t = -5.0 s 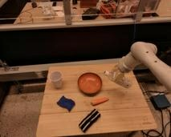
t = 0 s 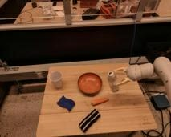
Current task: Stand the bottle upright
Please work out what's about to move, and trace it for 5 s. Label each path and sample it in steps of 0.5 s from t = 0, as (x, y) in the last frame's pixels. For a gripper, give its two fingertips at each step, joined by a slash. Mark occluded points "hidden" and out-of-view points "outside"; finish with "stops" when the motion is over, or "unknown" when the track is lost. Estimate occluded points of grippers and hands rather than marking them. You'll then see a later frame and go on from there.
clear plastic bottle: (113, 82) (114, 83) (114, 85) (115, 86) (116, 88) (118, 89) (120, 90) (122, 91) (123, 91) (125, 91) (126, 92)
robot's right gripper: (112, 79)/(112, 78) (113, 80)/(113, 79) (113, 80)/(113, 79) (116, 84)/(116, 82) (116, 86)/(117, 85) (119, 86)/(119, 85) (123, 86)/(123, 85) (124, 88)/(125, 86) (122, 96)/(128, 82) (123, 99)/(129, 82) (124, 99)/(129, 82)

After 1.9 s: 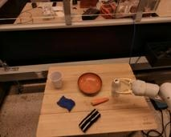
clear plastic bottle: (116, 88) (118, 88) (120, 90) (122, 91) (123, 91) (124, 91) (126, 92) stops
robot's right gripper: (116, 86)/(117, 84) (118, 86)/(118, 84) (122, 86)/(123, 85) (124, 88)/(124, 86) (122, 95)/(127, 83) (123, 98)/(129, 82) (124, 99)/(130, 82) (126, 99)/(129, 82) stops

